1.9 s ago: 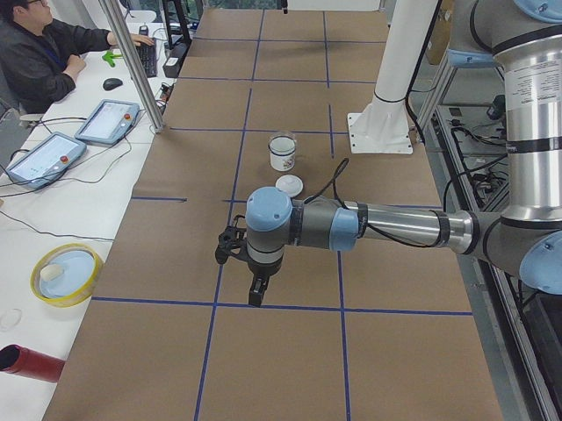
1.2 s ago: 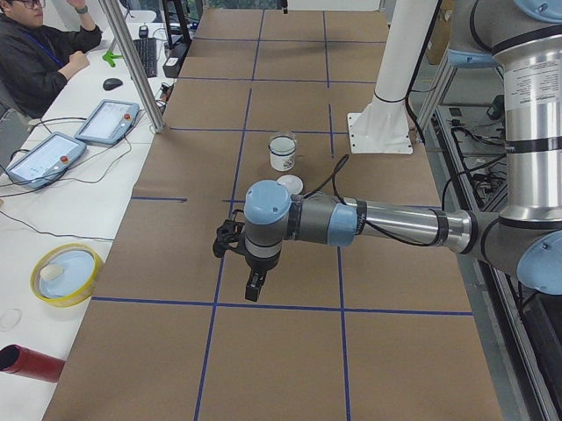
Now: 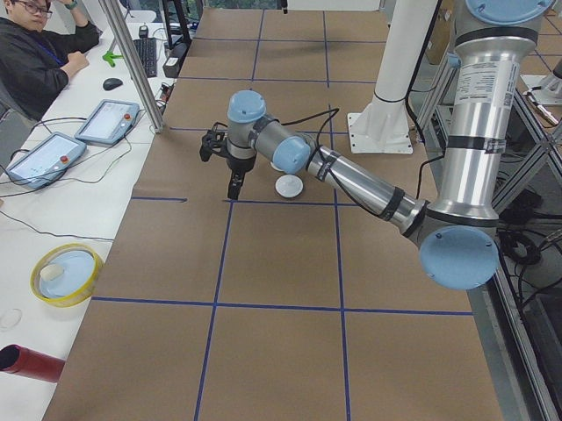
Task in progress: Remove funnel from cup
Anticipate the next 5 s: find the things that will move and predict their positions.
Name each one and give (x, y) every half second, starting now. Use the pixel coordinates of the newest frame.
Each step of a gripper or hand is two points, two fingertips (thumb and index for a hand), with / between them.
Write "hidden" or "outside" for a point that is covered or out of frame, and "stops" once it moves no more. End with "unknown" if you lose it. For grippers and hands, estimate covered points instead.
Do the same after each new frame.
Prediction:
clear glass funnel: hidden hidden hidden (284, 142) (284, 141) (285, 139) (266, 137) (240, 136) (216, 137) (201, 150) (194, 158)
human hand on the left: (81, 54)/(88, 60) (81, 54)/(88, 60) (81, 53)/(88, 59) (81, 53)/(88, 59) (81, 53)/(88, 59) (81, 53)/(88, 59) (68, 44)/(76, 47) (50, 31)/(60, 32) (37, 23)/(48, 22) (40, 30)/(49, 29) (42, 34)/(50, 33)
human hand on the right: (60, 3)/(55, 0) (74, 14)/(73, 12) (87, 26)/(92, 25) (101, 38)/(110, 37) (102, 39)/(111, 38) (102, 39)/(111, 38) (91, 50)/(95, 53) (76, 65)/(73, 74) (65, 76)/(59, 88) (70, 73)/(70, 81) (72, 71)/(75, 77)
robot's left gripper: (234, 200)/(242, 176) (256, 146)/(256, 127) (275, 135)/(272, 120) (283, 138)/(281, 126) (284, 137)/(282, 131) (284, 132)/(284, 132) (284, 117)/(284, 117) (246, 108)/(246, 107) (202, 129)/(202, 128) (187, 146)/(186, 145) (189, 153)/(186, 149)

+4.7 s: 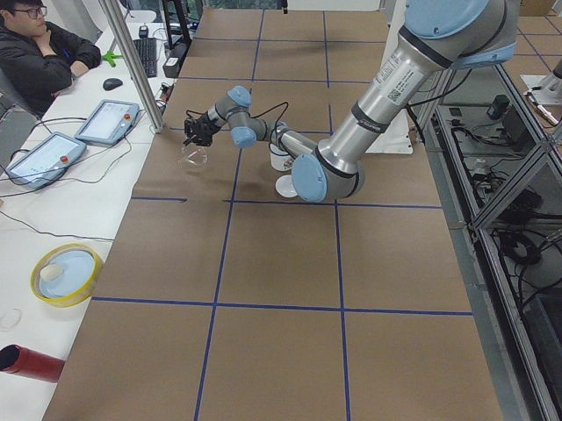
clear glass funnel: (194, 156) (194, 159) (193, 162) (193, 164) (193, 165) (192, 166) (191, 167) (190, 168) stops
robot's left gripper: (187, 149)/(186, 149) (192, 154)/(185, 147) (211, 151)/(200, 132) (242, 156)/(243, 136) (269, 181)/(271, 162) (284, 189)/(284, 172) (289, 187)/(289, 171) (289, 185)/(288, 173) stops

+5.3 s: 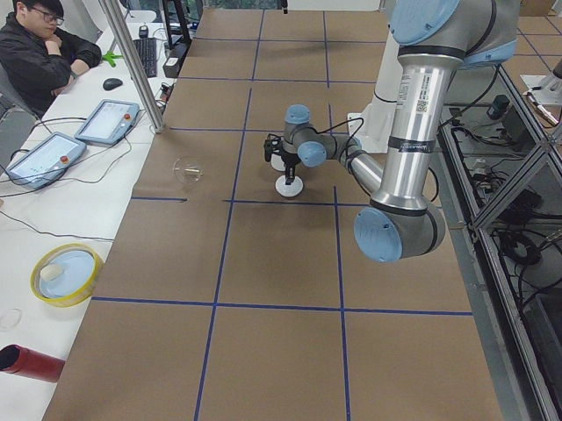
white round lid: (289, 185) (286, 169) (283, 153) (282, 144) stops
robot's left gripper: (289, 184)/(288, 178) (290, 169)/(290, 162) (284, 146)/(284, 140) (278, 140)/(278, 135) (280, 141)/(280, 135) (283, 141)/(282, 135) (283, 142)/(282, 136) (282, 143)/(281, 137) (282, 143)/(281, 137) (281, 143)/(281, 128) (259, 169)/(266, 151)

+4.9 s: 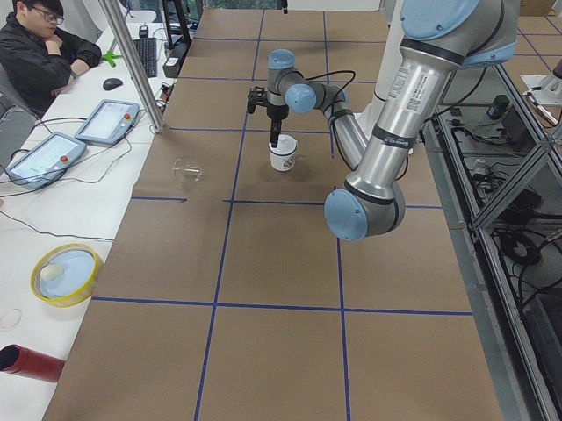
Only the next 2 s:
robot's left gripper: (268, 155)/(272, 138) (247, 216)/(253, 194) (254, 268)/(258, 240) (265, 295)/(271, 265) (264, 300)/(270, 269)

